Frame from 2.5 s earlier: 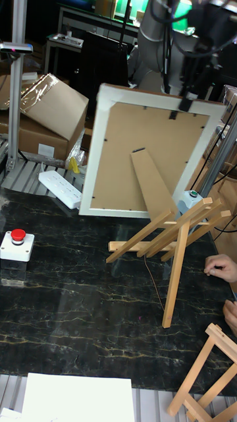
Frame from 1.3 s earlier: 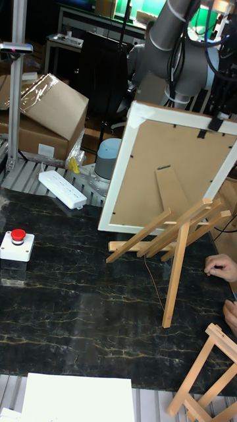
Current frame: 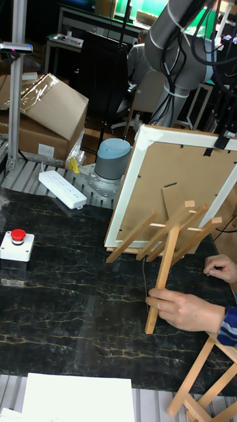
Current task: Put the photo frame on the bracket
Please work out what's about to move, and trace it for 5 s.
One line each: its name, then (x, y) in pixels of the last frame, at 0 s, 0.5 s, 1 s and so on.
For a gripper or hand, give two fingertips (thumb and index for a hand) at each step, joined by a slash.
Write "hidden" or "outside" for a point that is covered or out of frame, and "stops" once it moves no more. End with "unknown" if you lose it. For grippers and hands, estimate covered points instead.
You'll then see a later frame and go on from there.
white photo frame: (175, 188) (173, 189) (171, 191) (169, 191) (166, 192) (167, 191) (169, 191) (168, 191) (169, 191) (170, 192) (171, 193)
black robot gripper: (219, 148)/(217, 142) (217, 149)/(214, 144) (214, 151)/(211, 145) (211, 152)/(209, 146) (207, 153)/(206, 147) (208, 153)/(206, 147) (209, 153)/(208, 148) (209, 153)/(208, 148) (210, 153)/(208, 148) (211, 154)/(208, 147) (212, 154)/(208, 145)
human hand on the right: (161, 290)/(149, 293) (187, 293)/(177, 294) (220, 296)/(211, 294) (233, 297)/(225, 295) stops

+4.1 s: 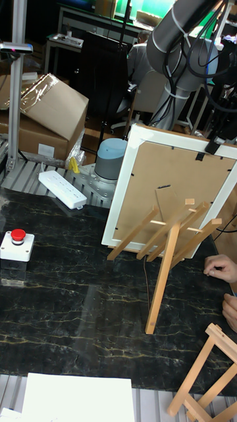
white photo frame: (169, 191) (170, 192) (172, 193) (172, 194) (173, 196) (173, 199) (173, 202) (174, 205) (174, 208) (174, 212) (174, 215)
black robot gripper: (210, 154)/(208, 148) (211, 154)/(208, 147) (212, 154)/(208, 145) (211, 154)/(207, 145) (210, 154)/(206, 147) (211, 157)/(206, 150) (212, 162)/(207, 155) (213, 168)/(208, 160) (214, 170)/(208, 162) (213, 171)/(207, 164) (213, 173)/(207, 166)

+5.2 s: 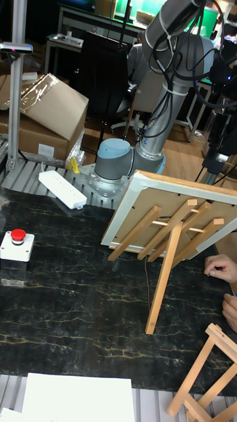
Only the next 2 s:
black robot gripper: (213, 174)/(207, 167) (199, 147)/(194, 142) (185, 120)/(182, 117) (176, 107)/(173, 105) (173, 103)/(168, 102)

